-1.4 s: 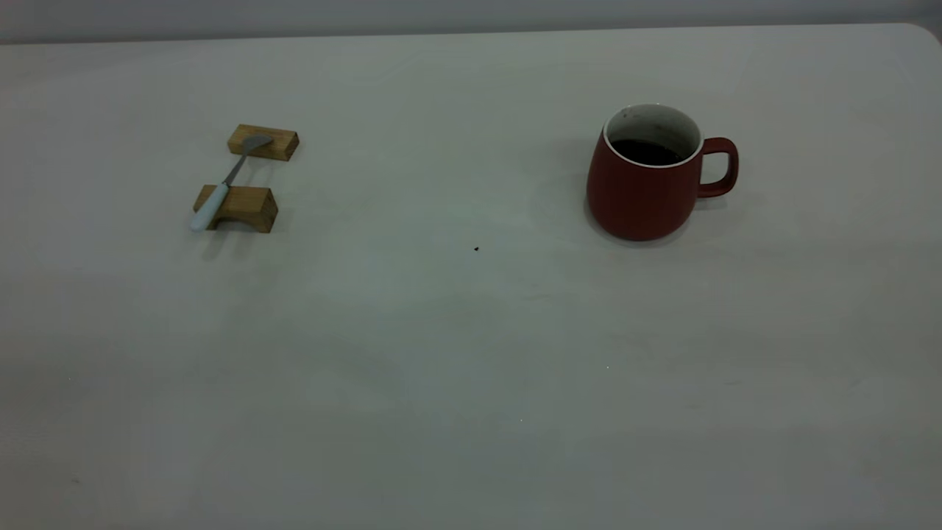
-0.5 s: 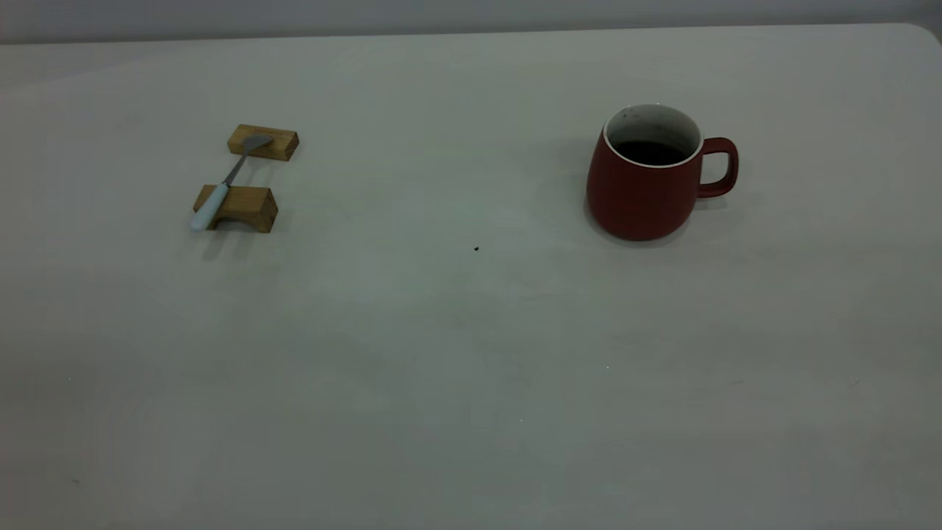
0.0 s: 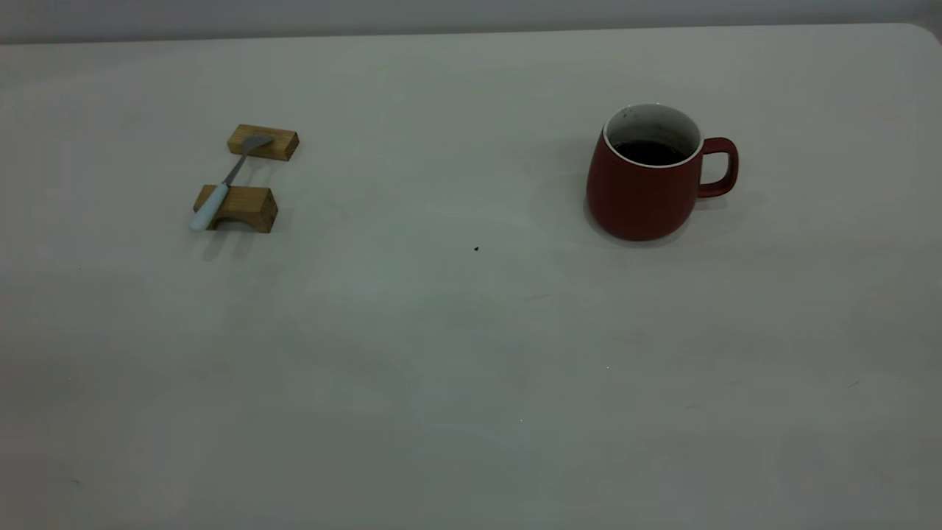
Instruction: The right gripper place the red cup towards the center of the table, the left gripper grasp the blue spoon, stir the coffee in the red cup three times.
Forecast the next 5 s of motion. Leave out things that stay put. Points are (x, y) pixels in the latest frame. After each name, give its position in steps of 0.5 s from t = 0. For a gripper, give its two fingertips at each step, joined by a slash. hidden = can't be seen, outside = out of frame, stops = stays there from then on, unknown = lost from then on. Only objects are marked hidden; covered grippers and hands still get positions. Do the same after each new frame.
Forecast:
red cup: (652, 172) (652, 172) (652, 172) (652, 172) (651, 172) (651, 171) (620, 180) (545, 202) (492, 214) stops
robot's right gripper: outside outside outside (813, 104)/(839, 56) (752, 154)/(752, 105) (720, 169)/(714, 126) (679, 181)/(676, 168) (597, 205)/(595, 192) (543, 217)/(542, 201) (575, 210)/(576, 151) outside

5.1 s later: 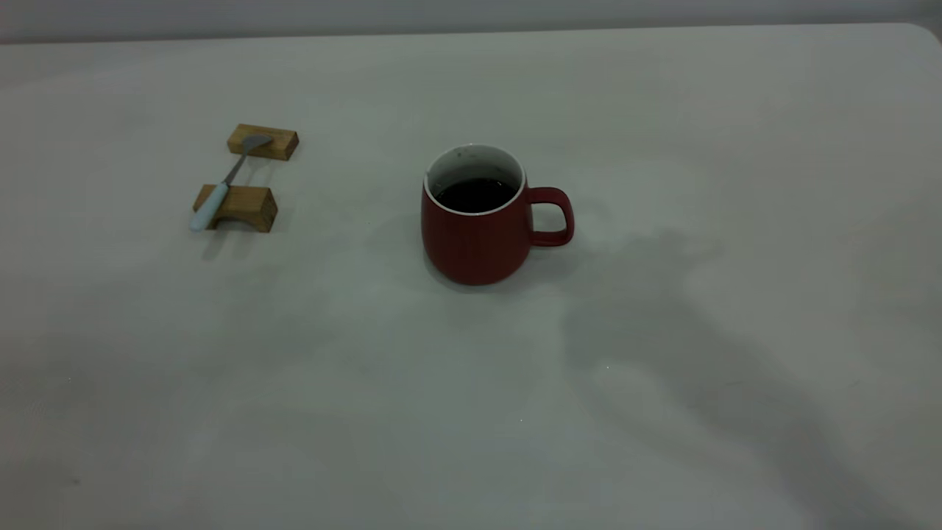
robot's left gripper: outside outside outside outside outside outside outside outside outside/(73, 121) (119, 185)/(190, 184) (169, 216)/(231, 216)

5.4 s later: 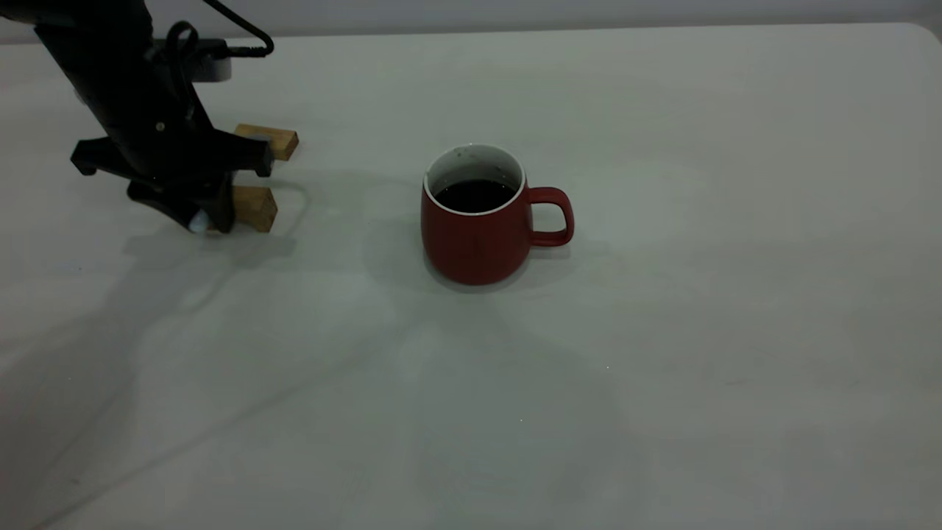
blue-handled spoon: (230, 181) (334, 140) (438, 99) (521, 73) (520, 107) (520, 142) (488, 141) (474, 165) (495, 146) (470, 165) (480, 176)
robot's left gripper: (199, 222)/(229, 223) (285, 123)/(302, 113) outside outside (524, 82)/(527, 71) (544, 98)/(545, 85) (501, 108)/(504, 95) (519, 136)/(523, 126) (507, 103)/(510, 91) (510, 152)/(517, 141) (502, 131)/(507, 118)

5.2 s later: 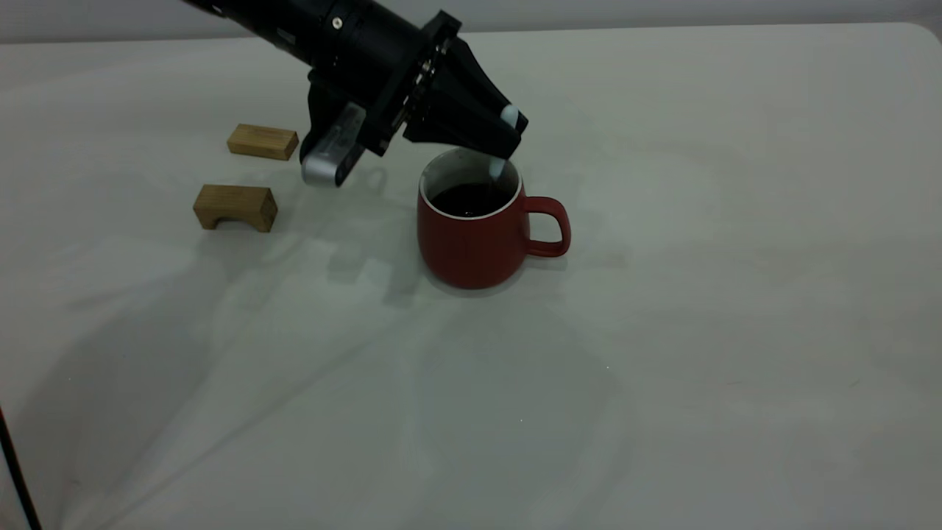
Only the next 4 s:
robot's left gripper: (516, 143)/(521, 131) (508, 172)/(528, 134) (317, 43)/outside outside outside outside outside outside outside

